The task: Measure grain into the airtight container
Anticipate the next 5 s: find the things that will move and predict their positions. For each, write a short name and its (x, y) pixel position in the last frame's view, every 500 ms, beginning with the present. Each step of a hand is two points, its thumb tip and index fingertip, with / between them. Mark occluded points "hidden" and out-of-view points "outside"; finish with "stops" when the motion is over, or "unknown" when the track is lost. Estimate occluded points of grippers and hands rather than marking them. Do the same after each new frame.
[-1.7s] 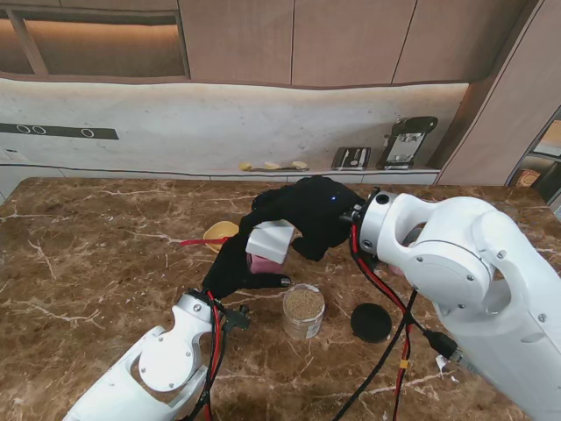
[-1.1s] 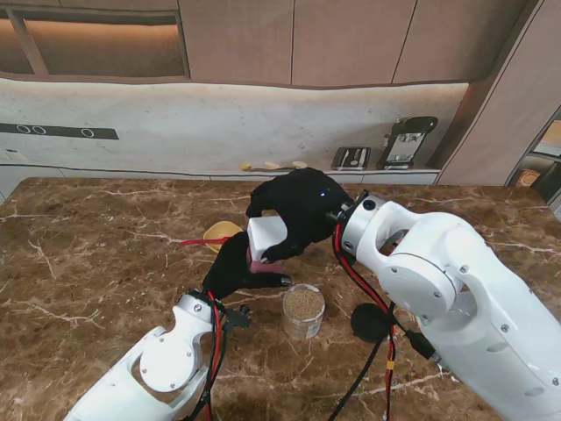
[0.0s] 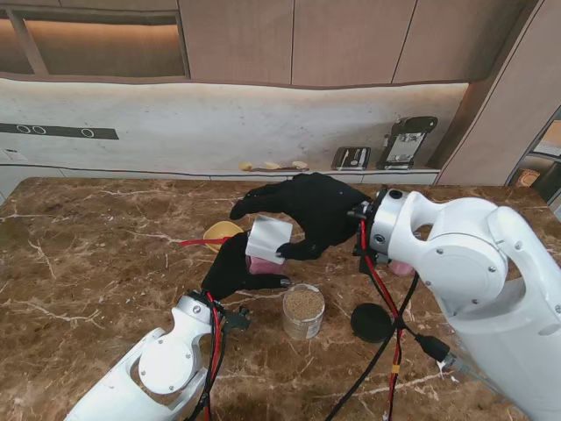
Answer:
right hand: (278, 253)/(231, 216) (290, 248)/(242, 230) (278, 256)/(248, 224) (247, 253)/(255, 211) (251, 254)/(237, 204) (290, 252)/(241, 226) (283, 261)/(251, 225) (279, 273)/(237, 230) (295, 264)/(231, 235) (289, 255)/(239, 235) (269, 265)/(247, 225)

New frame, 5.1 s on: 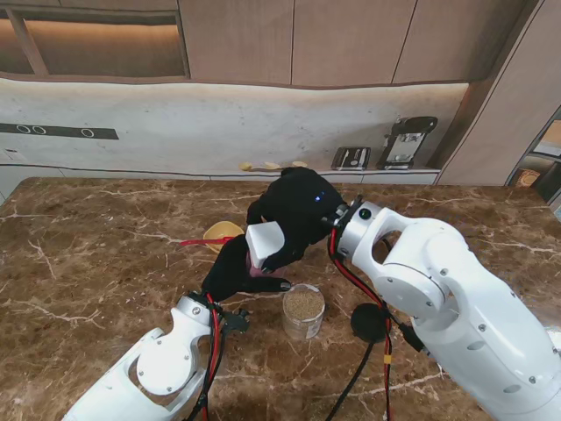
white square lid: (268, 244) (267, 244) (269, 246) (270, 247) (273, 250) (273, 247) (282, 235) (290, 228) (307, 214) (333, 209) (348, 210)
pink square container: (267, 264) (267, 264) (269, 265) (270, 266) (272, 268) (272, 266) (279, 260) (287, 254) (304, 238) (330, 233) (346, 234)
left hand: (289, 286)/(262, 236) (288, 285)/(261, 236) (289, 287)/(263, 238) (291, 288)/(265, 239) (293, 289)/(267, 240) (293, 285)/(267, 238) (289, 275)/(270, 226) (288, 273)/(274, 223) (281, 270)/(274, 213) (272, 272)/(266, 212) (266, 273)/(260, 214)
right hand: (264, 268)/(249, 222) (246, 275)/(251, 213) (255, 278)/(240, 225) (264, 280)/(237, 231) (266, 282)/(239, 235) (266, 280)/(240, 232) (271, 269)/(250, 225) (276, 262)/(259, 220) (292, 244)/(280, 212) (317, 235)/(311, 207) (331, 233)/(331, 207)

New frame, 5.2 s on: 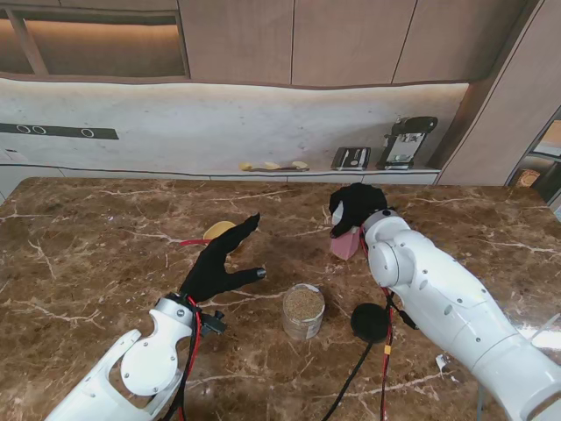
white square lid: (349, 211) (353, 220) (356, 225) stops
pink square container: (346, 235) (349, 243) (352, 247) stops
left hand: (265, 273)/(259, 214) (266, 272)/(261, 214) (266, 273)/(262, 215) (266, 274)/(262, 216) (268, 277)/(265, 218) (266, 299)/(265, 232) (269, 316)/(270, 248) (274, 333)/(276, 264) (280, 336)/(286, 269) (288, 337)/(295, 273) (294, 334)/(301, 272)
right hand: (331, 235)/(331, 209) (336, 242)/(335, 215) (340, 244)/(339, 218) (340, 246)/(339, 220) (338, 236)/(338, 197) (343, 236)/(340, 185) (347, 281)/(342, 226) (351, 328)/(345, 269) (360, 348)/(352, 289) (362, 353)/(352, 291) (367, 355)/(355, 295)

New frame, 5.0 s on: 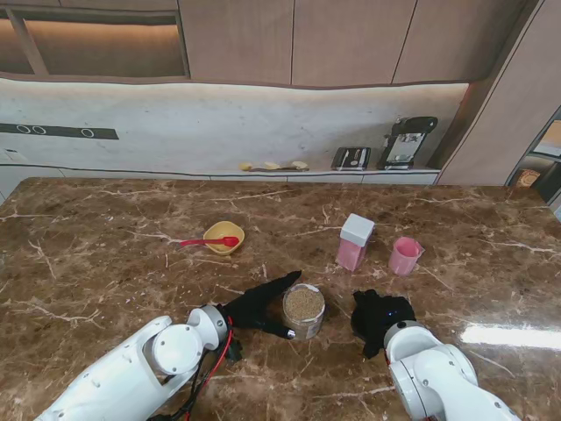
black round lid: (371, 323) (367, 321) (363, 319) (359, 317) (356, 317) (355, 316) (354, 315) (353, 307) (338, 292) (311, 299) (308, 301)
right hand: (367, 355)/(355, 295) (364, 349)/(353, 293) (360, 343)/(350, 292) (356, 339)/(348, 290) (354, 339)/(345, 290) (353, 339)/(344, 290) (353, 338)/(343, 289) (353, 331)/(342, 281) (341, 316)/(326, 263) (315, 319)/(297, 270) (311, 322)/(293, 272)

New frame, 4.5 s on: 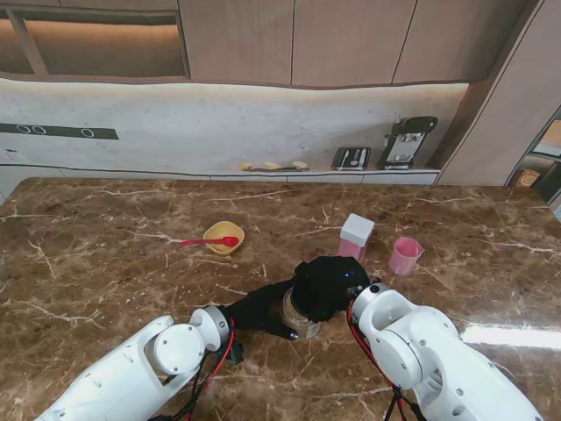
black round lid: (311, 299) (308, 301) (304, 303) (302, 304) (301, 304) (299, 304) (299, 303) (299, 302) (300, 302) stops
right hand: (315, 319)/(297, 270) (311, 322)/(293, 273) (307, 324)/(288, 275) (303, 326)/(285, 276) (297, 326)/(283, 275) (294, 326)/(282, 275) (292, 325)/(279, 277) (292, 322)/(278, 274) (310, 324)/(278, 282) (304, 322)/(281, 278) (294, 319)/(285, 271)

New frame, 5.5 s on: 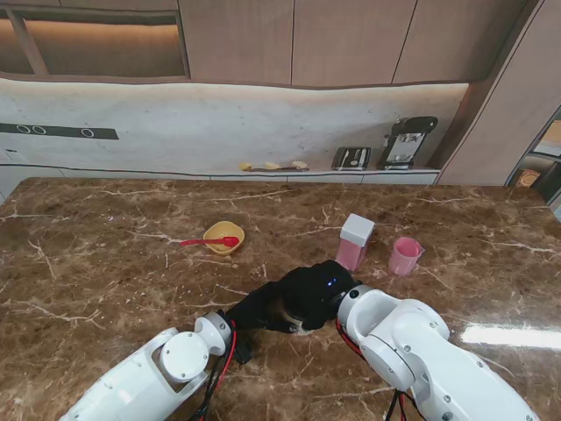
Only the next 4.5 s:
right hand: (305, 328)/(275, 287) (290, 318)/(277, 272) (299, 328)/(275, 283) (292, 315)/(280, 266) (296, 320)/(284, 271) (294, 316)/(283, 268) (296, 319)/(287, 270) (318, 323)/(278, 283) (307, 324)/(286, 275) (291, 318)/(285, 268)

